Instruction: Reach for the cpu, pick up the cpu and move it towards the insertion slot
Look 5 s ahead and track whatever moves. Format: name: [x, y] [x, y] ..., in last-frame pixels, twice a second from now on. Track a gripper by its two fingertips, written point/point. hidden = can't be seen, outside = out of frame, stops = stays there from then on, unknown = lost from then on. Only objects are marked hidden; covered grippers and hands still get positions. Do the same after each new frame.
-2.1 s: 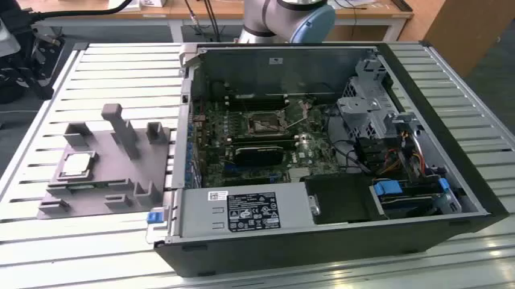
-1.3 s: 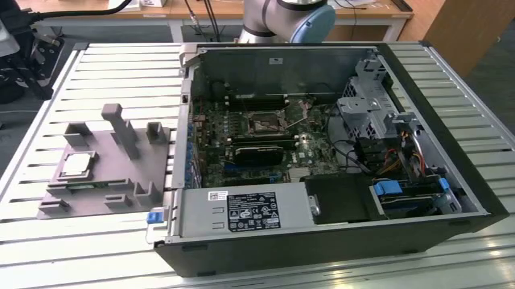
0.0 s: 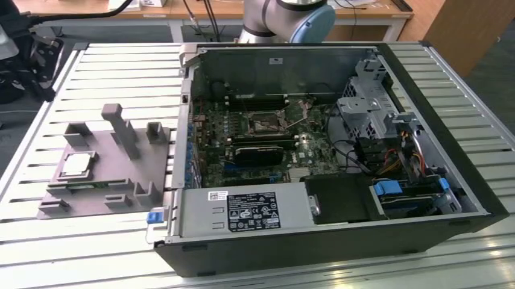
black two-finger gripper: [0, 101]/[51, 99] [5, 105]/[56, 103] [10, 109]/[61, 106] [14, 113]/[65, 110] [14, 118]/[66, 114] [16, 122]/[67, 119] [19, 125]/[69, 122] [21, 129]/[71, 126] [24, 133]/[73, 130] [26, 137]/[75, 134] [29, 141]/[77, 138]

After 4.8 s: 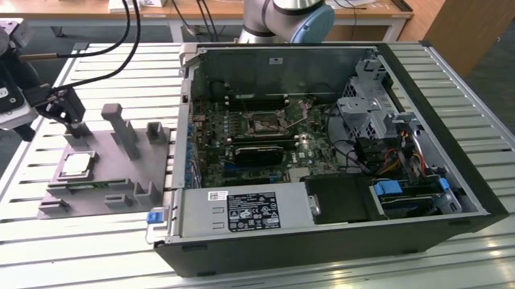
black two-finger gripper: [28, 140]/[76, 136] [31, 143]/[79, 140] [34, 146]/[81, 143] [37, 149]/[83, 146] [39, 152]/[85, 148] [41, 154]/[87, 151] [43, 157]/[88, 154] [45, 159]/[90, 157] [47, 161]/[90, 159] [49, 163]/[91, 161] [52, 165]/[91, 162]

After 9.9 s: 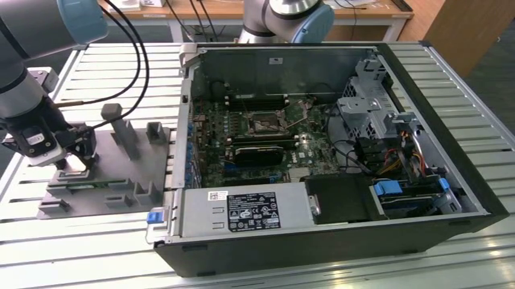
silver square CPU: [76, 164] [74, 161] [71, 159] [69, 157] [68, 156] [64, 152] [61, 149] [58, 146] [54, 142] [50, 137] [46, 133]
black two-finger gripper: [62, 168]/[89, 165] [59, 165]/[86, 162] [56, 163]/[84, 160] [55, 161]/[83, 159] [54, 160]/[82, 157] [50, 156]/[79, 154] [47, 153]/[77, 151] [44, 150]/[74, 147] [41, 146]/[71, 144] [36, 141]/[67, 139] [32, 137]/[63, 134]

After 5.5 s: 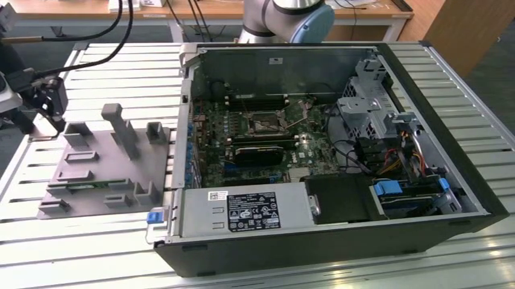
silver square CPU: [43, 128] [37, 122] [32, 116] [27, 109] [22, 102] [16, 95] [10, 87] [8, 81] [11, 78] [21, 77] [34, 76]
black two-finger gripper: [28, 132]/[60, 129] [23, 125]/[56, 123] [17, 119]/[51, 116] [12, 112]/[46, 109] [6, 105]/[41, 102] [1, 97]/[36, 95] [0, 89]/[31, 86] [0, 83]/[29, 80] [0, 81]/[31, 78] [8, 79]/[42, 77] [18, 78]/[54, 76]

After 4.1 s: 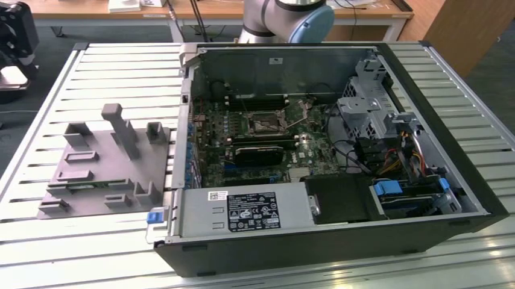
silver square CPU: [11, 78] [24, 77] [36, 76] [49, 74] [61, 72] [74, 70] [82, 67] [91, 63] [99, 60] [107, 57] [115, 54]
black two-finger gripper: [0, 80]/[31, 78] [10, 79]/[44, 77] [20, 78]/[57, 76] [32, 76]/[69, 74] [44, 74]/[81, 72] [57, 71]/[93, 69] [66, 68]/[101, 66] [74, 65]/[109, 64] [83, 62]/[117, 61] [91, 59]/[125, 58] [100, 56]/[132, 55]

